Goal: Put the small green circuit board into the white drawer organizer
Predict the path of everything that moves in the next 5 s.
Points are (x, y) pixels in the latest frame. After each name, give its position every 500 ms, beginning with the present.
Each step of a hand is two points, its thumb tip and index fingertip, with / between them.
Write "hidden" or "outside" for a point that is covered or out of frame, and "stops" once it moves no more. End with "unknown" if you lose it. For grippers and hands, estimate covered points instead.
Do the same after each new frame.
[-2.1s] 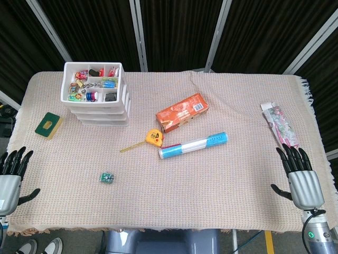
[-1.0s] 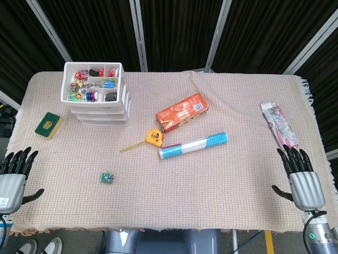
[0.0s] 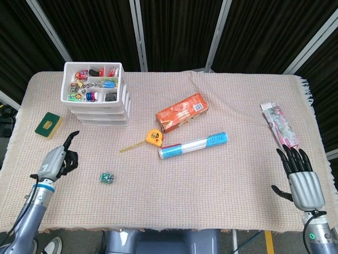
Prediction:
translucent plastic drawer: (96, 98) (96, 98) (96, 98) (96, 98) (96, 98) (96, 98) (96, 100) (97, 104) stops
left robot hand: (74, 154)/(79, 132) (86, 145)/(91, 124) (91, 136)/(92, 116) (95, 130)/(96, 111) (97, 129)/(99, 111) (100, 129)/(102, 112) (101, 130)/(105, 114) (101, 133)/(107, 119) (98, 137)/(105, 124) (91, 138)/(99, 123) (82, 133)/(90, 117)

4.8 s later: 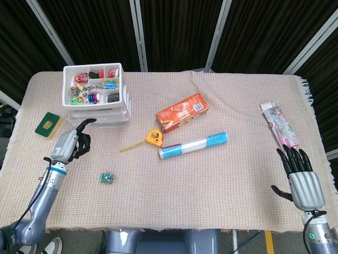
translucent plastic drawer: (97, 106) (97, 106) (97, 108) (98, 115) (99, 120) (100, 124) stops
left robot hand: (87, 136)/(96, 120) (74, 130)/(81, 113) (76, 132)/(83, 121) (79, 134)/(88, 129) (79, 136)/(90, 134) (80, 138)/(91, 136) (76, 143)/(88, 138) (76, 163)/(88, 155) (85, 182)/(95, 162) (90, 189)/(100, 162) (96, 188)/(104, 167)

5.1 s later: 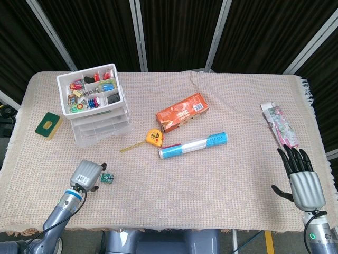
small green circuit board: (107, 178) (108, 178) (112, 176) (119, 166) (112, 146) (96, 124) (96, 128) (96, 133) hidden (96, 133) (95, 133)
left robot hand: (98, 188)/(105, 168) (102, 186)/(109, 169) (107, 182)/(112, 169) (114, 170)/(119, 158) (107, 151)/(112, 138) (93, 130)/(95, 117) (92, 133)/(94, 116) (93, 139)/(98, 120) (100, 144)/(108, 135) (105, 157)/(111, 145) (107, 163)/(113, 152)

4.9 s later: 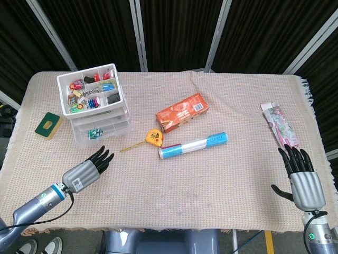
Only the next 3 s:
small green circuit board: (96, 133) (94, 130) (92, 125) (90, 119) hidden hidden hidden
translucent plastic drawer: (100, 126) (99, 123) (97, 117) (95, 109) (94, 103) stops
left robot hand: (107, 165)/(114, 154) (106, 157)/(111, 146) (103, 148)/(107, 138) (98, 140)/(101, 130) (93, 135)/(95, 125) (89, 137)/(92, 127) (82, 149)/(90, 138)

